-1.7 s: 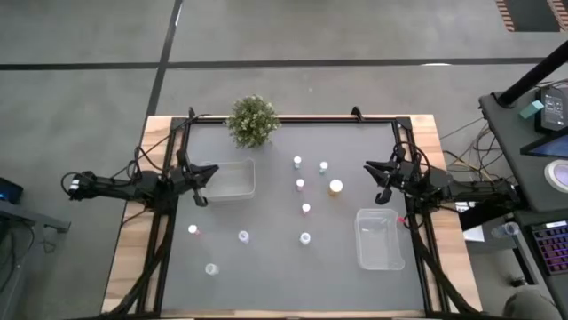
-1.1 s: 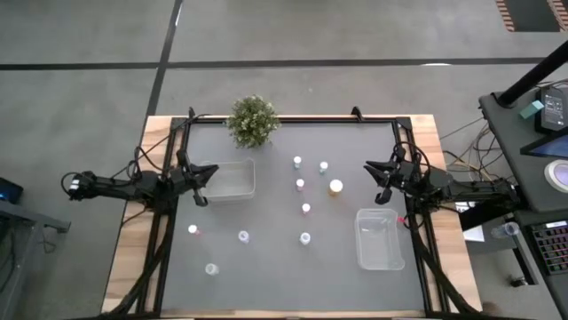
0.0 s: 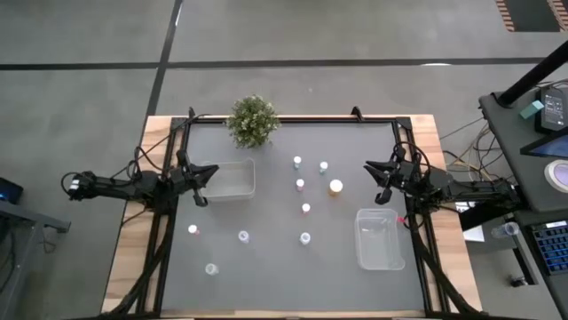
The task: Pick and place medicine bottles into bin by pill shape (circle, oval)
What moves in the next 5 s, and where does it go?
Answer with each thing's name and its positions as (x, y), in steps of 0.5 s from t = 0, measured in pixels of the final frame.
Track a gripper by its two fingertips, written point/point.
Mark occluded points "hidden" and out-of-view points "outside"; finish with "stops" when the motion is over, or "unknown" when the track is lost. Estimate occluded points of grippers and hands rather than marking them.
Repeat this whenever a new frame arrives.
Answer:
robot's left gripper: (220, 169)/(220, 169) (220, 169)/(220, 169) (220, 169)/(220, 169) (220, 169)/(220, 169) (220, 169)/(220, 169) (216, 165)/(216, 165) (213, 162)/(213, 162) (212, 164)/(212, 164) (199, 155)/(199, 155) (205, 159)/(205, 159) (215, 175)/(215, 175)
robot's right gripper: (360, 168)/(361, 166) (360, 168)/(361, 166) (360, 168)/(361, 166) (360, 168)/(361, 166) (360, 169)/(360, 167) (362, 163)/(364, 161) (364, 160)/(366, 158) (366, 157)/(367, 155) (359, 148)/(361, 146) (345, 151)/(347, 149) (323, 160)/(325, 158)

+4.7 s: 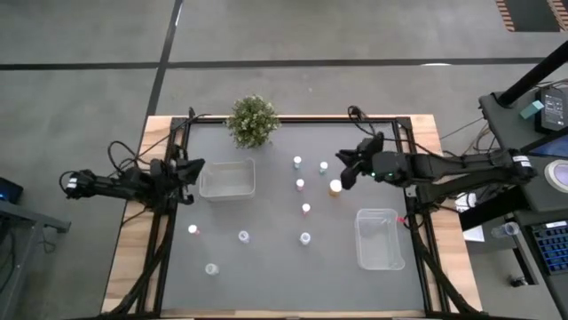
robot's left gripper: (209, 164)/(209, 164) (217, 177)/(217, 177) (216, 177)/(216, 177) (217, 177)/(217, 177) (218, 178)/(218, 178) (218, 177)/(218, 177) (223, 180)/(223, 180) (223, 179)/(223, 179) (222, 178)/(222, 178) (217, 173)/(217, 173) (220, 174)/(220, 174)
robot's right gripper: (335, 155)/(337, 153) (322, 165)/(324, 163) (322, 184)/(324, 181) (320, 186)/(325, 181) (318, 175)/(330, 166) (323, 178)/(331, 165) (329, 174)/(337, 161) (333, 175)/(341, 162) (331, 185)/(335, 171) (333, 189)/(338, 174) (337, 195)/(341, 178)

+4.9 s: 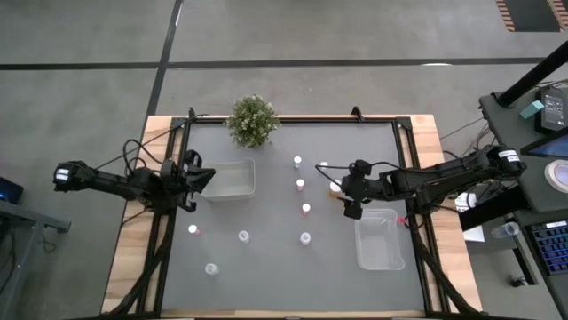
large amber bottle with white cap: (335, 188) (335, 188) (335, 188) (332, 185) (329, 183) (323, 179) (292, 175) (253, 173) (228, 172) (229, 174) (234, 177)
robot's left gripper: (220, 174)/(220, 174) (220, 174)/(220, 174) (220, 173)/(220, 173) (220, 173)/(220, 173) (220, 171)/(220, 171) (217, 165)/(217, 165) (210, 161)/(210, 161) (200, 166)/(200, 166) stops
robot's right gripper: (337, 197)/(341, 179) (334, 193)/(338, 179) (332, 193)/(336, 180) (331, 191)/(334, 181) (329, 189)/(332, 179) (319, 182)/(322, 172) (289, 182)/(293, 171) (244, 176)/(248, 164) (225, 174)/(229, 163) (228, 176)/(231, 166) (234, 179)/(236, 169)

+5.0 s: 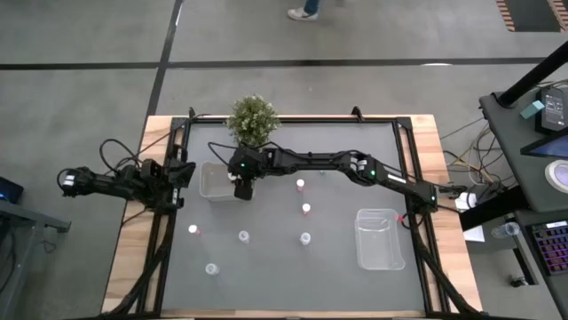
robot's left gripper: (200, 167)/(200, 167) (200, 167)/(200, 167) (200, 167)/(200, 167) (201, 168)/(201, 168) (203, 168)/(203, 168) (215, 170)/(215, 170) (247, 171)/(247, 171) (289, 191)/(289, 191) (303, 203)/(303, 203) (297, 210)/(297, 211) (299, 204)/(299, 214)
robot's right gripper: (234, 179)/(236, 169) (233, 181)/(237, 167) (243, 182)/(246, 165) (272, 204)/(273, 187) (304, 214)/(306, 198) (321, 214)/(321, 198) (330, 205)/(329, 188) (342, 200)/(342, 183) (353, 193)/(353, 176) (348, 196)/(348, 180) (329, 208)/(330, 193)

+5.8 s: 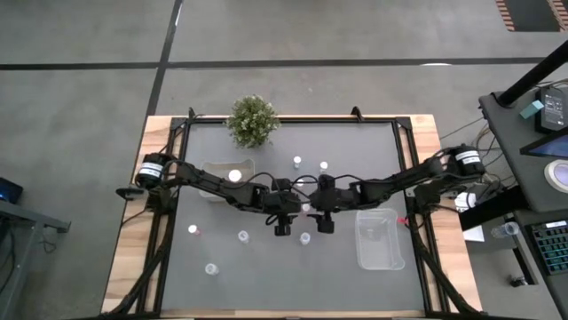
small red bottle with white cap: (306, 210) (306, 210) (308, 208) (326, 209) (364, 220) (374, 221) (371, 223) (368, 225) stops
robot's left gripper: (297, 205)/(297, 215) (298, 205)/(298, 215) (296, 207)/(296, 214) (297, 205)/(297, 205) (297, 201)/(297, 201) (301, 199)/(301, 199) (302, 190)/(302, 190) stops
robot's right gripper: (306, 215)/(307, 198) (302, 212)/(303, 201) (303, 209)/(303, 203) (323, 212)/(323, 205) (365, 223)/(365, 216) (371, 225)/(371, 218) (364, 228)/(365, 221) (363, 229)/(363, 222) (364, 231)/(365, 220) (365, 231)/(365, 219) (351, 231)/(351, 218)

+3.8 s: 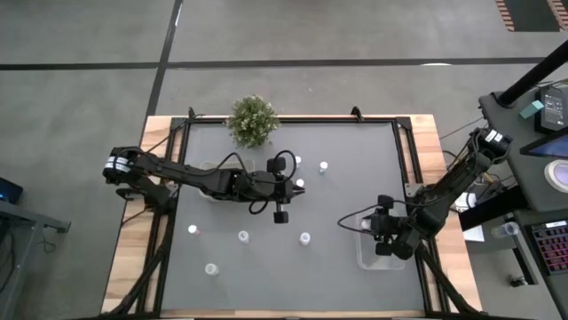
robot's left gripper: (304, 190)/(304, 190) (303, 190)/(304, 190) (303, 190)/(303, 190) (303, 191)/(303, 192) (293, 197)/(293, 197) (274, 183)/(274, 183) (254, 175)/(254, 175) (247, 173)/(247, 174) stops
robot's right gripper: (363, 231)/(363, 221) (366, 230)/(367, 218) (358, 231)/(358, 219) (341, 220)/(342, 208) (325, 199)/(327, 188) (307, 170)/(313, 162) (300, 159)/(307, 153) (293, 160)/(301, 151) (294, 163)/(302, 154) stops

